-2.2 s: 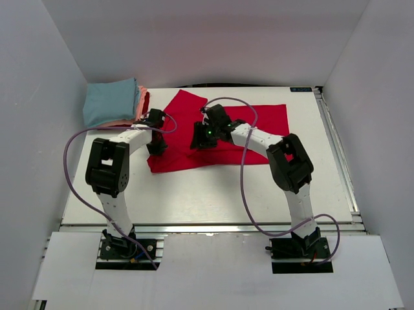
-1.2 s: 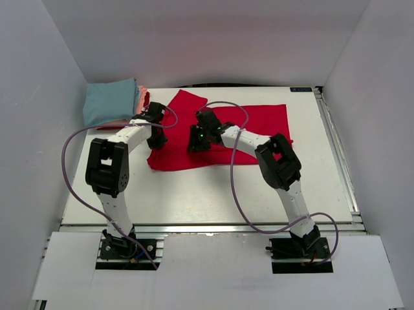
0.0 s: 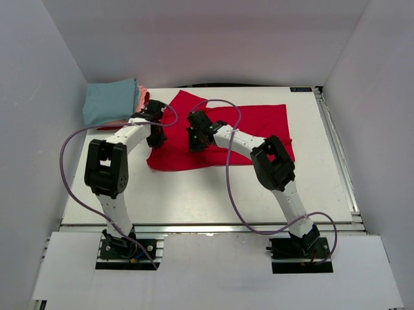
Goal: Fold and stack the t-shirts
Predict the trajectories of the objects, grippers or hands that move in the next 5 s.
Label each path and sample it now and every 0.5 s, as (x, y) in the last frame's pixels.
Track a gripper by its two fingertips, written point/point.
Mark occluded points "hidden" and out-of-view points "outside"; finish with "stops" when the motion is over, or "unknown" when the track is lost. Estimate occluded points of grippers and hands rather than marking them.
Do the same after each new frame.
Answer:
robot's left gripper: (159, 146)/(159, 146) (159, 139)/(159, 139) (161, 136)/(161, 136) (163, 133)/(163, 133) (159, 124)/(166, 123) (152, 153)/(155, 152) (154, 158)/(155, 157) (146, 145)/(149, 144) (140, 162)/(148, 160) (140, 156)/(149, 150) (150, 162)/(154, 159)
robot's right gripper: (191, 151)/(191, 151) (197, 138)/(197, 138) (206, 136)/(206, 136) (209, 127)/(209, 127) (206, 120)/(220, 120) (263, 118)/(272, 119) (276, 141)/(279, 141) (287, 147)/(294, 149) (288, 156)/(298, 159) (289, 159)/(300, 164) (289, 159)/(299, 164)

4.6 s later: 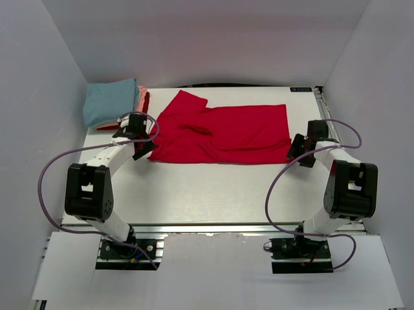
red t-shirt: (219, 132) (219, 132) (219, 132) (214, 139) (213, 151) (213, 160) stops
robot's left gripper: (141, 156)/(150, 150) (150, 161)/(154, 159) (152, 159)/(152, 159) (144, 171)/(145, 170) (137, 181)/(138, 181) (131, 191)/(137, 188) (127, 178)/(135, 173) (155, 151)/(157, 150) (163, 152)/(170, 150) (167, 155)/(172, 153) (170, 154)/(171, 153)
robot's right gripper: (289, 159)/(300, 164) (288, 160)/(299, 165) (293, 161)/(293, 161) (292, 162)/(292, 162) (292, 182)/(292, 182) (294, 191)/(298, 194) (292, 162)/(309, 170) (227, 154)/(231, 154) (201, 151)/(208, 150) (198, 158)/(204, 156) (200, 162)/(203, 161)

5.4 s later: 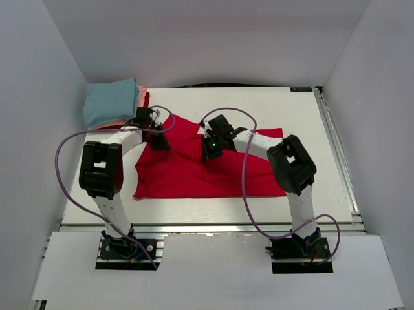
robot's left gripper: (171, 148)/(171, 148) (166, 152)/(166, 152) (163, 172)/(163, 172) (158, 173)/(164, 172) (158, 140)/(163, 139) (161, 107)/(172, 104) (163, 119)/(174, 117) (166, 117)/(175, 115) (175, 116)/(175, 116) stops
robot's right gripper: (201, 161)/(201, 161) (203, 161)/(203, 161) (201, 172)/(201, 172) (196, 177)/(203, 173) (215, 146)/(226, 142) (256, 115)/(274, 115) (271, 120)/(288, 123) (276, 128)/(293, 132) (278, 127)/(295, 131) (275, 128)/(285, 132) (278, 129)/(278, 129)

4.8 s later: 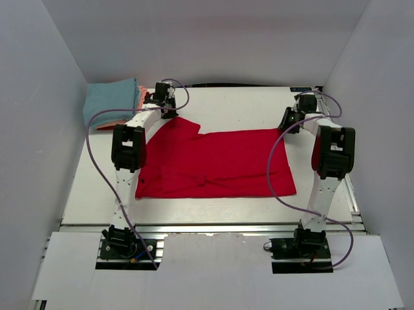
red t-shirt: (213, 162) (213, 162) (212, 162) (213, 166) (214, 170) (214, 173) stops
robot's left gripper: (174, 117)/(174, 117) (170, 120)/(170, 120) (163, 113)/(163, 113) (157, 138)/(157, 138) (152, 144)/(152, 144) (149, 162)/(149, 162) (151, 167)/(151, 167) stops
robot's right gripper: (278, 130)/(281, 131) (277, 129)/(277, 129) (277, 135)/(277, 135) (281, 140)/(281, 140) (284, 147)/(284, 147) (286, 151)/(286, 151) (285, 160)/(285, 160) (281, 158)/(293, 160) (284, 150)/(289, 152) (283, 160)/(286, 161) (285, 163)/(286, 164)

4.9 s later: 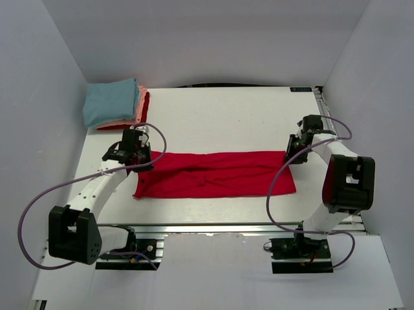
red t-shirt: (215, 174) (215, 174) (215, 174) (215, 174) (215, 174) (215, 174) (215, 174) (215, 161) (215, 164) (215, 168) (215, 171)
robot's left gripper: (151, 167)/(151, 167) (151, 167)/(151, 167) (151, 167)/(151, 167) (151, 168)/(151, 168) (151, 167)/(151, 167) (151, 167)/(151, 167) (149, 162)/(149, 162) (153, 114)/(153, 114) (155, 122)/(155, 122) (152, 146)/(152, 146) (151, 158)/(151, 158)
robot's right gripper: (284, 162)/(288, 163) (287, 159)/(287, 159) (283, 155)/(289, 157) (284, 159)/(285, 160) (285, 159)/(285, 159) (283, 155)/(286, 156) (284, 150)/(284, 150) (284, 113)/(284, 113) (281, 132)/(281, 132) (283, 143)/(283, 143) (284, 147)/(284, 147)

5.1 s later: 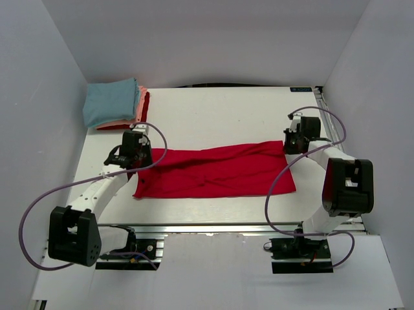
robot's left gripper: (151, 162)/(151, 162) (148, 165)/(148, 165) (148, 168)/(148, 168) (148, 172)/(148, 172) (147, 175)/(147, 175) (145, 175)/(149, 173) (137, 155)/(143, 153) (136, 153)/(140, 151) (142, 152)/(146, 150) (144, 153)/(144, 153) (143, 153)/(143, 153)
robot's right gripper: (284, 149)/(284, 149) (287, 150)/(287, 150) (287, 154)/(287, 154) (286, 160)/(286, 160) (288, 160)/(288, 160) (288, 163)/(289, 163) (282, 142)/(301, 145) (277, 140)/(285, 142) (275, 144)/(287, 148) (276, 146)/(284, 149) (279, 148)/(279, 148)

